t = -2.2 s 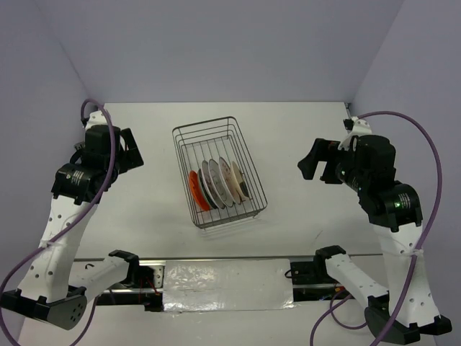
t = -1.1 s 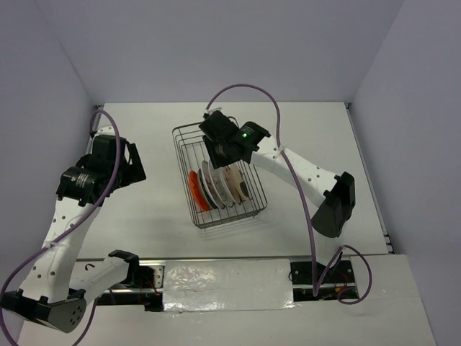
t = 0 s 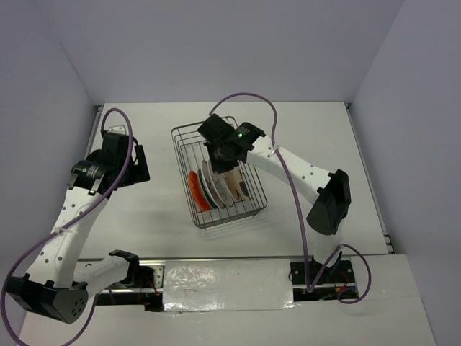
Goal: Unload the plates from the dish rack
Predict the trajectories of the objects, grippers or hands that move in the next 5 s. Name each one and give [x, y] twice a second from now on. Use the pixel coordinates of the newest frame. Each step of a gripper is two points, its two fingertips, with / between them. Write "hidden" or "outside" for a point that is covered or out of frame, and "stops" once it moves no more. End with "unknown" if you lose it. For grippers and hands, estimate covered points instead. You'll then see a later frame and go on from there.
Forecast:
white plate with orange sunburst: [228, 178] [275, 146] [293, 144] [296, 146] [297, 147] [297, 147] [297, 147] [297, 147] [297, 147] [297, 147] hidden
white plate with thin dark rings: [220, 183] [220, 183] [220, 183] [220, 183] [220, 183] [220, 183] [220, 181] [232, 162] [285, 125] [296, 142] [296, 146]
robot's left gripper: [114, 180]/[142, 174] [115, 179]/[143, 174] [118, 157]/[146, 151] [117, 170]/[145, 164] [119, 177]/[147, 171] [120, 181]/[147, 175] [121, 183]/[148, 177] [121, 184]/[148, 178] [122, 182]/[148, 176] [119, 175]/[146, 169] [127, 163]/[155, 158]
robot's right gripper: [219, 171]/[219, 171] [250, 123]/[250, 123] [287, 141]/[287, 141] [264, 135]/[287, 133] [192, 152]/[203, 149] [207, 170]/[216, 167] [210, 177]/[212, 177] [211, 154]/[211, 154] [278, 113]/[278, 113] [286, 133]/[288, 133] [264, 136]/[286, 133]

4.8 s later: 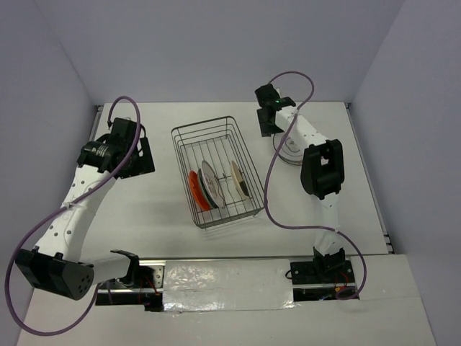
white plate with red characters: [213, 185] [213, 185] [213, 185] [214, 185] [239, 169] [286, 140] [294, 142] [298, 145] [298, 146] hidden hidden
robot's left gripper: [119, 175]/[147, 169] [149, 152]/[177, 149] [127, 164]/[155, 155] [127, 178]/[154, 169] [128, 176]/[155, 169] [131, 174]/[159, 168] [131, 173]/[159, 169] [139, 170]/[167, 166] [184, 170]/[204, 167] [187, 184]/[198, 182] [189, 188]/[191, 188]
robot's right gripper: [271, 135]/[289, 131] [243, 138]/[266, 139] [197, 177]/[212, 173] [207, 182]/[208, 182] [199, 156]/[199, 156] [278, 122]/[278, 122] [281, 133]/[282, 133] [267, 139]/[288, 134] [265, 149]/[289, 152] [262, 165]/[285, 167] [260, 164]/[283, 165]

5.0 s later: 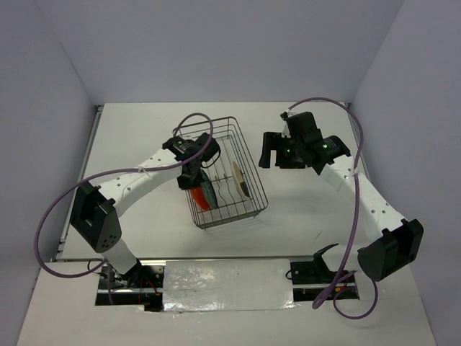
orange plate: [199, 191] [194, 178] [145, 144] [148, 161] [148, 164] stops
cream plate with black patch: [241, 180] [245, 178] [246, 178] [246, 178] [246, 178] [245, 176] [236, 158] [210, 163] [197, 153] [133, 144] [140, 166]
robot's left gripper: [189, 188]/[191, 188] [182, 175]/[184, 174] [131, 145]/[132, 144] [132, 171]/[141, 162] [124, 182]/[141, 166] [148, 168]/[168, 157] [168, 146]/[184, 133] [183, 161]/[195, 146] [184, 154]/[184, 154] [121, 149]/[121, 149] [124, 173]/[131, 160]
robot's right gripper: [260, 164]/[283, 165] [257, 165]/[279, 165] [252, 164]/[274, 165] [242, 168]/[262, 167] [239, 170]/[254, 166] [238, 176]/[239, 176] [225, 164]/[226, 163] [208, 177]/[208, 176] [197, 170]/[197, 166] [211, 169]/[227, 143] [227, 163]/[251, 143]

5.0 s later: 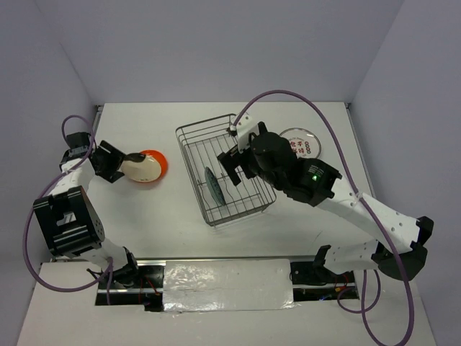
teal patterned plate: [215, 186] [215, 186] [215, 186] [214, 177] hidden [190, 169] [185, 165] [150, 154] [140, 160] [147, 164] [147, 164]
robot's left gripper: [123, 174]/[132, 158] [121, 183]/[135, 165] [111, 171]/[129, 153] [119, 171]/[137, 155] [143, 156]/[153, 137] [161, 162]/[170, 146] [168, 165]/[168, 165] [125, 153]/[125, 153] [125, 168]/[129, 160] [128, 189]/[145, 173] [117, 172]/[143, 162]
robot's right gripper: [226, 164]/[250, 145] [203, 188]/[222, 178] [210, 185]/[215, 183] [208, 180]/[208, 180] [209, 183]/[209, 183] [197, 185]/[197, 185] [185, 181]/[185, 180] [198, 181]/[212, 156] [225, 166]/[249, 145] [237, 172]/[262, 155] [286, 171]/[314, 172]

